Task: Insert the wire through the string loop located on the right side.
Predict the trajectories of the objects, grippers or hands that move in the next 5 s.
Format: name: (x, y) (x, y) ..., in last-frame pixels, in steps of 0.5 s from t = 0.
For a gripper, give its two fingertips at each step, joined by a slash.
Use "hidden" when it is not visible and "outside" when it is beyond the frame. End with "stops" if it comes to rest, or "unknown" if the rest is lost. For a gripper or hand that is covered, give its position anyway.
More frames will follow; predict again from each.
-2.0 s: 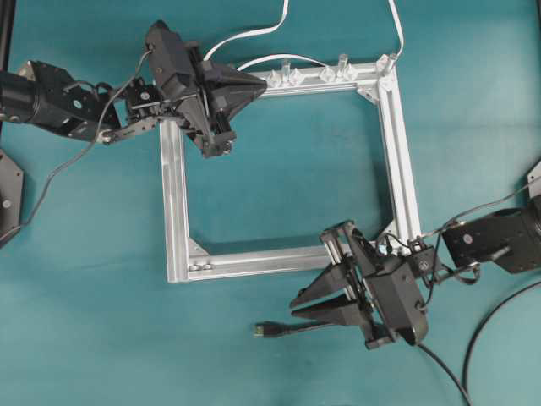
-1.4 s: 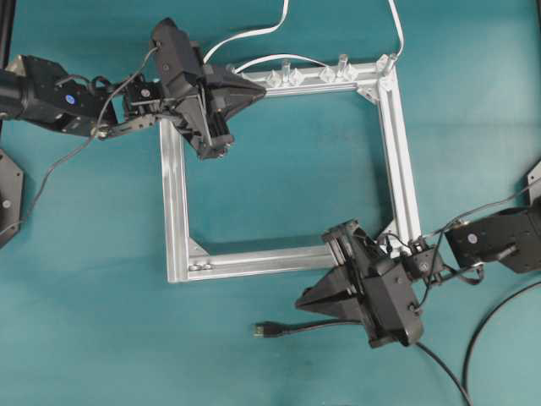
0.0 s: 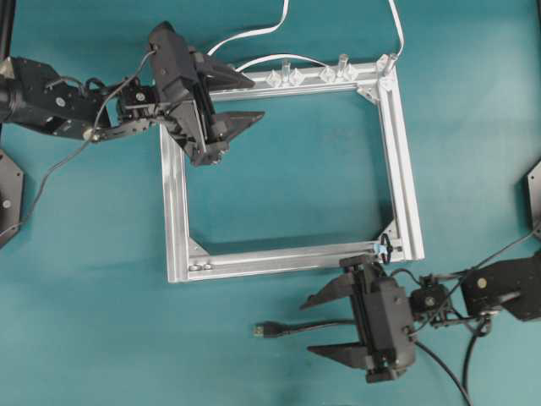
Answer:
black USB cable: (404, 338) (404, 338) (404, 338) (405, 341) (407, 340) (414, 335) (433, 334) (445, 339) (458, 344) (466, 344) (471, 326)
robot's left gripper: (249, 77)/(265, 120) (250, 82)/(265, 125) (249, 85)/(263, 127) (249, 85)/(264, 127) (249, 86)/(264, 128) (249, 86)/(264, 128) (243, 84)/(257, 127) stops
robot's right gripper: (310, 359)/(300, 308) (310, 355)/(301, 307) (310, 354)/(301, 307) (311, 331)/(310, 327) (311, 332)/(311, 328) (320, 328)/(319, 324) (345, 325)/(344, 321) (358, 332)/(356, 328) (402, 360)/(399, 356) (425, 350)/(423, 346) (444, 314)/(442, 311)

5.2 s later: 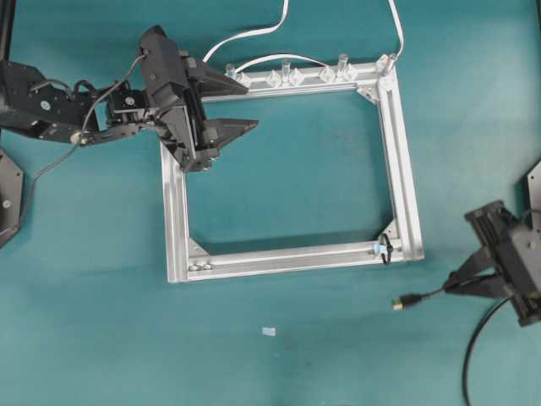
black USB cable: (473, 315) (479, 298) (480, 294) (480, 293) (480, 293) (479, 293) (477, 293) (476, 295) (471, 296) (467, 296) (467, 296)
robot's left gripper: (243, 84)/(257, 127) (243, 84)/(258, 126) (243, 84)/(258, 127) (243, 84)/(258, 127) (243, 84)/(258, 126) (243, 84)/(258, 126) (243, 84)/(258, 127) (243, 85)/(258, 127) (243, 85)/(257, 127) (239, 93)/(253, 135) (253, 143)/(261, 187)
robot's right gripper: (448, 291)/(446, 287) (451, 246)/(450, 242) (455, 238)/(454, 234) (455, 239)/(454, 235) (455, 239)/(454, 235) (454, 239)/(453, 235) (447, 240)/(446, 236) (423, 241)/(422, 237) (397, 245)/(396, 241) (388, 247)/(387, 243) (388, 247)/(387, 243)

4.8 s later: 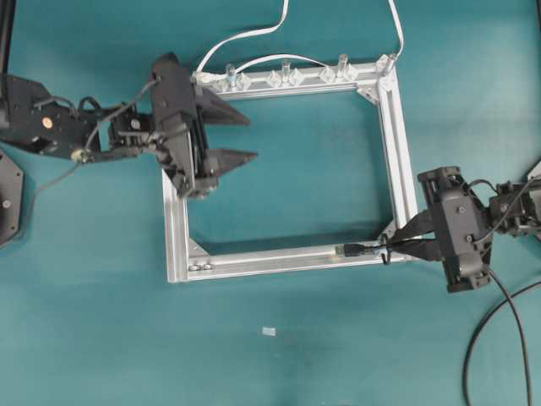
black USB cable: (467, 296) (467, 296) (466, 296) (466, 296) (465, 295) (465, 295) (465, 295) (464, 295) (464, 295) (462, 296) (455, 297)
robot's left gripper: (246, 118)/(256, 161) (254, 172)/(260, 217) (255, 211)/(258, 256) (259, 224)/(262, 269) (291, 232)/(295, 276) (340, 228)/(345, 273) (357, 234)/(362, 271) (348, 243)/(350, 260) (348, 243)/(351, 260) (348, 243)/(350, 260) (343, 241)/(345, 259)
robot's right gripper: (388, 247)/(387, 243) (388, 246)/(387, 242) (388, 246)/(387, 242) (388, 246)/(387, 242) (386, 246)/(385, 242) (386, 246)/(385, 242) (388, 245)/(387, 241) (384, 242)/(383, 238) (389, 249)/(388, 245) (397, 272)/(388, 224) (400, 273)/(390, 222)

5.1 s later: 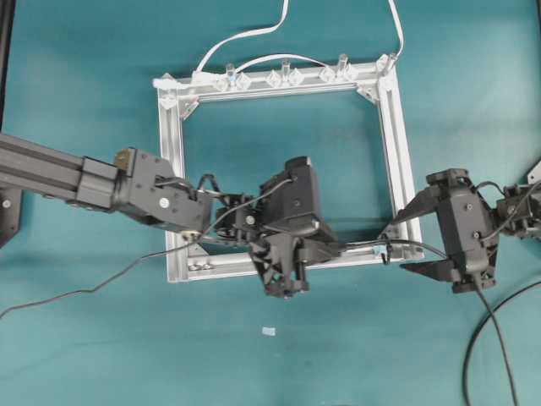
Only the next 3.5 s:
black USB cable: (453, 297) (424, 294) (396, 288) (374, 283) (365, 287) (357, 289) stops
robot's left gripper: (337, 241)/(339, 258) (288, 233)/(290, 250) (232, 224)/(233, 241) (180, 222)/(181, 239) (138, 239)/(140, 255) (134, 246)/(136, 262) (129, 232)/(133, 275) (132, 221)/(135, 258)

